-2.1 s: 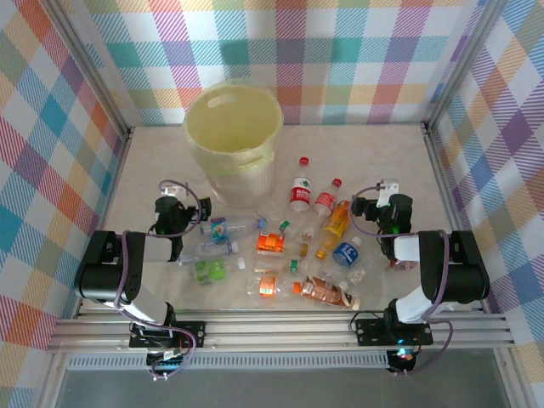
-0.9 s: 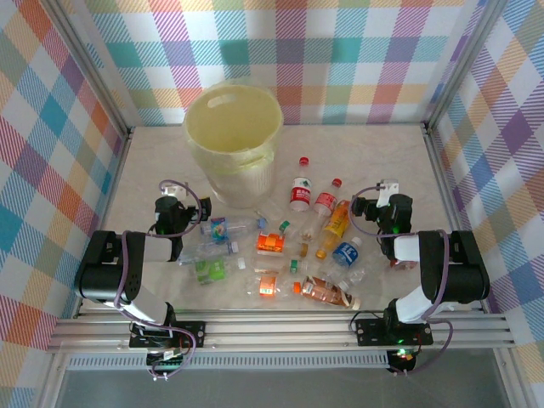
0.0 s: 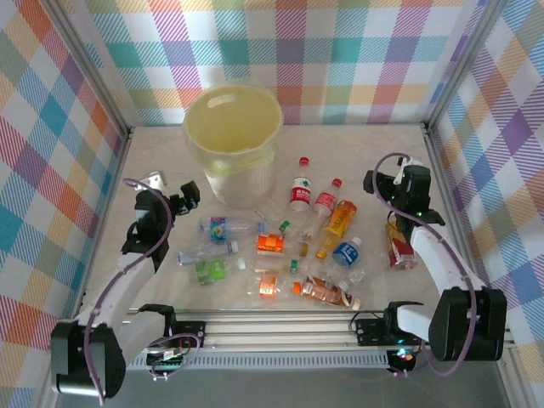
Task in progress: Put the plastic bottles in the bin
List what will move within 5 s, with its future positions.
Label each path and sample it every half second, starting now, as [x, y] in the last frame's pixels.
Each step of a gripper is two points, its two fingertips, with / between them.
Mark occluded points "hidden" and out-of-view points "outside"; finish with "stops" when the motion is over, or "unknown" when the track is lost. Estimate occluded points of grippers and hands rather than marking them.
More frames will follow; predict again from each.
red and gold labelled bottle: [400, 241] [400, 241] [400, 241] [400, 241] [400, 241] [399, 226] [391, 205] [388, 203] [387, 203] [387, 200] [375, 173]
robot's left gripper: [161, 192]/[190, 184] [182, 220]/[205, 210] [220, 233]/[239, 232] [233, 234]/[252, 241] [233, 234]/[252, 242] [232, 233]/[252, 241] stops
robot's right gripper: [372, 175]/[401, 183] [379, 199]/[407, 213] [382, 218]/[410, 229] [383, 226]/[411, 234] [388, 231]/[412, 237] [392, 216]/[411, 219] [382, 193]/[400, 196] [372, 198]/[397, 202] [374, 209]/[395, 213] [378, 208]/[397, 211] [369, 180]/[387, 183]

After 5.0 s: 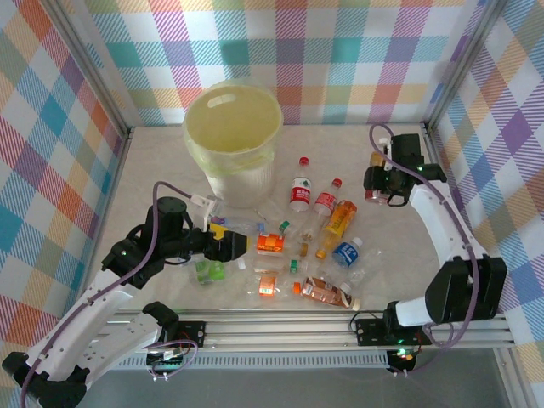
red and gold labelled bottle: [377, 173] [339, 184] [300, 196] [284, 205] [280, 207] [279, 207] [270, 180] [254, 138] [239, 108] [235, 116] [239, 128]
robot's left gripper: [229, 232]/[250, 240] [241, 209]/[262, 209] [263, 195]/[279, 192] [276, 195]/[291, 196] [278, 194]/[289, 193] [278, 193]/[288, 192] [264, 171]/[278, 172] [244, 116]/[264, 118] [222, 87]/[242, 86] [231, 109]/[248, 110] [235, 126]/[251, 128]
robot's right gripper: [370, 181]/[389, 184] [315, 188]/[331, 184] [298, 210]/[310, 204] [283, 220]/[291, 214] [279, 222]/[287, 216] [278, 223]/[288, 215] [295, 230]/[309, 213] [305, 224]/[324, 209] [305, 225]/[326, 211] [307, 225]/[329, 213] [306, 227]/[328, 216]

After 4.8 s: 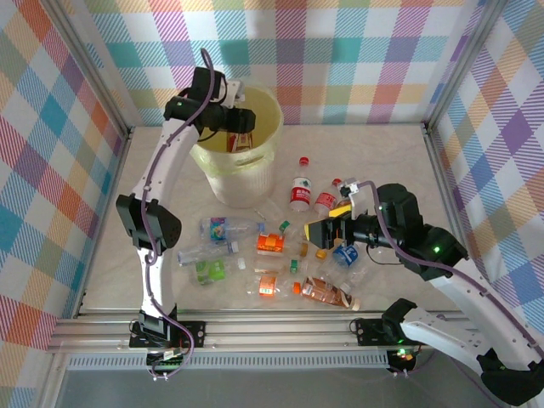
robot's left gripper: [234, 120]/[251, 122] [235, 132]/[252, 135] [242, 145]/[258, 148] [240, 146]/[259, 150] [238, 144]/[262, 149] [232, 126]/[261, 131] [227, 118]/[255, 122] [243, 186]/[263, 195] [246, 227]/[260, 240] stops
robot's right gripper: [306, 226]/[329, 214] [306, 228]/[329, 217] [305, 228]/[329, 217] [309, 226]/[334, 218] [313, 227]/[338, 219] [315, 226]/[341, 219] [330, 230]/[360, 230] [345, 250]/[372, 255] [362, 264]/[383, 274] [364, 258]/[385, 273] [362, 245]/[380, 263]

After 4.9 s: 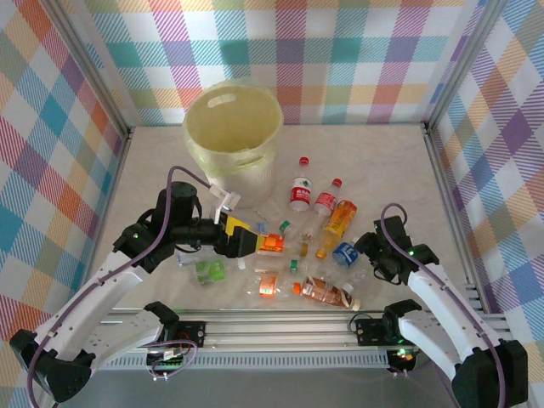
clear bottle with white cap: [362, 269] [364, 269] [365, 269] [370, 250] [376, 230] [360, 214] [346, 209] [342, 211] [339, 210] [338, 210] [325, 199]
robot's left gripper: [249, 229]/[263, 241] [250, 230]/[264, 242] [251, 231]/[265, 242] [254, 233]/[269, 244] [268, 227]/[284, 235] [295, 212]/[310, 218] [328, 207]/[342, 216] [332, 212]/[347, 220] [335, 213]/[348, 220] [337, 213]/[346, 217] [327, 206]/[337, 210]
robot's right gripper: [362, 246]/[381, 263] [363, 248]/[381, 266] [365, 248]/[382, 264] [373, 245]/[388, 258] [384, 207]/[399, 218] [360, 181]/[373, 190] [339, 178]/[350, 185] [340, 178]/[351, 184] [337, 177]/[346, 184] [336, 176]/[345, 183] [338, 178]/[353, 186]

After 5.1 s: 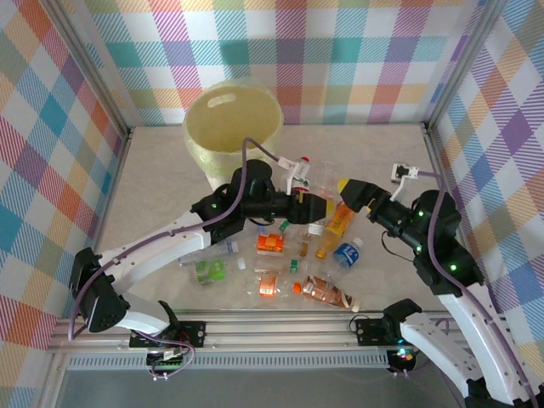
clear bottle with white cap: [321, 196] [276, 154] [247, 110] [246, 113] [245, 127] [244, 136] hidden hidden hidden hidden hidden
robot's left gripper: [321, 203]/[331, 206] [273, 162]/[287, 166] [240, 117]/[257, 119] [235, 119]/[251, 123] [232, 138]/[247, 142] [234, 149]/[253, 153] [234, 143]/[259, 147] [231, 118]/[259, 121] [228, 139]/[252, 145] [252, 208]/[265, 221] [256, 212]/[268, 227]
robot's right gripper: [341, 181]/[357, 187] [343, 208]/[364, 202] [336, 217]/[355, 209] [334, 222]/[352, 214] [332, 221]/[351, 215] [332, 222]/[351, 217] [332, 228]/[354, 228] [329, 247]/[350, 250] [319, 276]/[342, 274] [311, 292]/[337, 284] [309, 296]/[334, 286]

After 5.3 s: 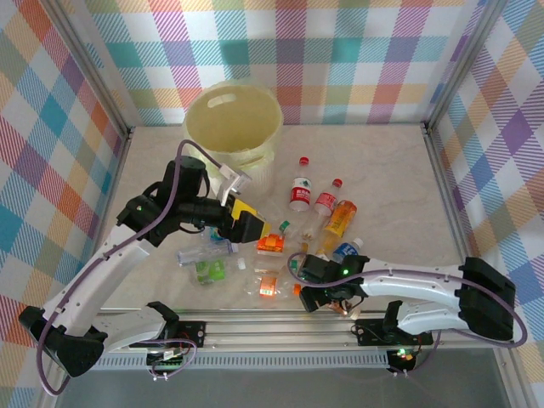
brown labelled bottle: [328, 297] [328, 298] [328, 290] [320, 262] [314, 234] [311, 222] [311, 221] [311, 221] [288, 190] [260, 130] [247, 104]
blue labelled water bottle: [341, 258] [341, 258] [342, 258] [349, 267] [356, 277] [361, 283] [360, 281] [355, 277] [357, 278] [360, 280] [360, 282]
robot's left gripper: [256, 215]/[269, 229] [259, 217]/[273, 232] [265, 218]/[279, 231] [277, 223]/[292, 236] [293, 230]/[306, 244] [307, 234]/[320, 245] [314, 232]/[320, 237] [313, 233]/[319, 237] [288, 201]/[296, 204] [258, 142]/[267, 145] [241, 116]/[252, 118]
robot's right gripper: [309, 300]/[334, 288] [312, 294]/[332, 284] [313, 282]/[329, 275] [310, 248]/[324, 248] [308, 215]/[319, 218] [307, 206]/[315, 211] [309, 205]/[316, 209] [311, 205]/[324, 213] [331, 218]/[352, 220] [339, 229]/[365, 233] [342, 236]/[369, 240]

